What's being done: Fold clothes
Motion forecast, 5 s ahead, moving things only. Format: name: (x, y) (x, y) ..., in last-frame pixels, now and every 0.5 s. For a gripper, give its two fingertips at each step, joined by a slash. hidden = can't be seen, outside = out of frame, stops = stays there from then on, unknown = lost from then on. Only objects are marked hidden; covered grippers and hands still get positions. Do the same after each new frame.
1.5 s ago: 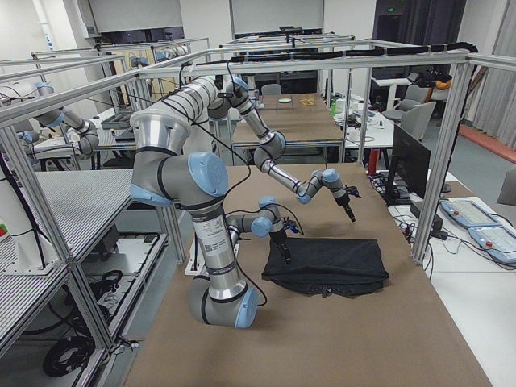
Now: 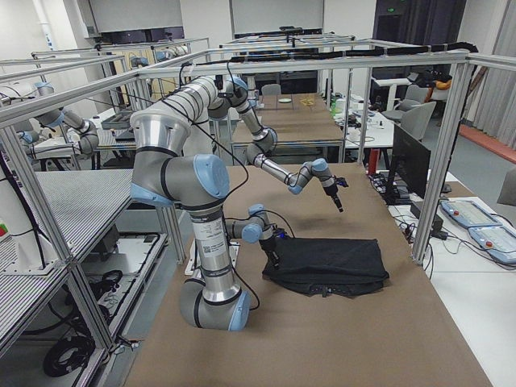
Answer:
black shirt: (325, 265) (324, 265) (319, 268) (314, 270) stops
left gripper: (276, 269)/(278, 268) (272, 267)/(274, 266) (269, 272)/(271, 271) (270, 277)/(272, 275) (286, 279)/(288, 277) (296, 282)/(299, 280) (302, 285)/(304, 284) (307, 289)/(310, 287) (318, 291)/(321, 289) (336, 291)/(338, 289) (339, 289)/(341, 287)

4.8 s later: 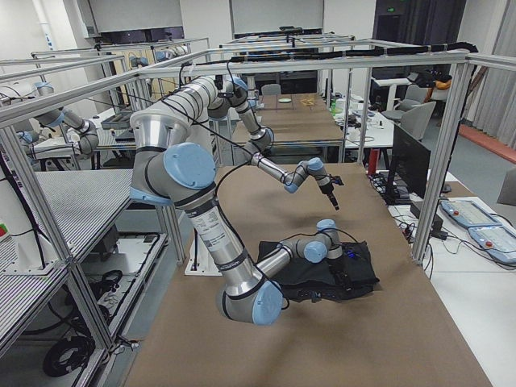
left gripper: (347, 291)/(350, 289) (320, 284)/(324, 282) (293, 277)/(297, 275) (270, 280)/(276, 277) (259, 286)/(266, 283) (261, 288)/(267, 285) (263, 286)/(267, 284) (264, 282)/(268, 280) (265, 278)/(269, 277) stops
right gripper: (336, 210)/(339, 209) (335, 210)/(338, 208) (334, 209)/(337, 207) (335, 209)/(338, 208) (336, 210)/(339, 208) (337, 210)/(339, 208) (336, 211)/(339, 209) (335, 212)/(338, 211) (327, 216)/(331, 215) (292, 229)/(299, 230) (277, 238)/(284, 237)

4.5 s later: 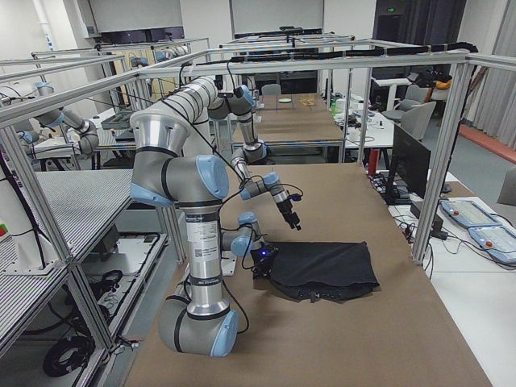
black shirt: (316, 269) (317, 269) (317, 269) (317, 269) (317, 269) (316, 267) (322, 265) (328, 264) (335, 264) (338, 266) (340, 267)
left gripper: (266, 278)/(269, 277) (267, 278)/(270, 277) (267, 278)/(271, 277) (268, 279)/(272, 277) (268, 278)/(272, 277) (269, 275)/(272, 273) (283, 261)/(287, 260) (304, 255)/(308, 254) (336, 261)/(340, 259) (356, 274)/(360, 272) (375, 287)/(380, 284)
right gripper: (293, 229)/(300, 230) (278, 237)/(285, 237) (267, 243)/(274, 242) (264, 244)/(270, 244) (263, 243)/(266, 242) (264, 236)/(267, 234) (282, 227)/(285, 225) (307, 224)/(310, 222) (340, 228)/(343, 226) (351, 227)/(355, 226) (361, 227)/(368, 225)

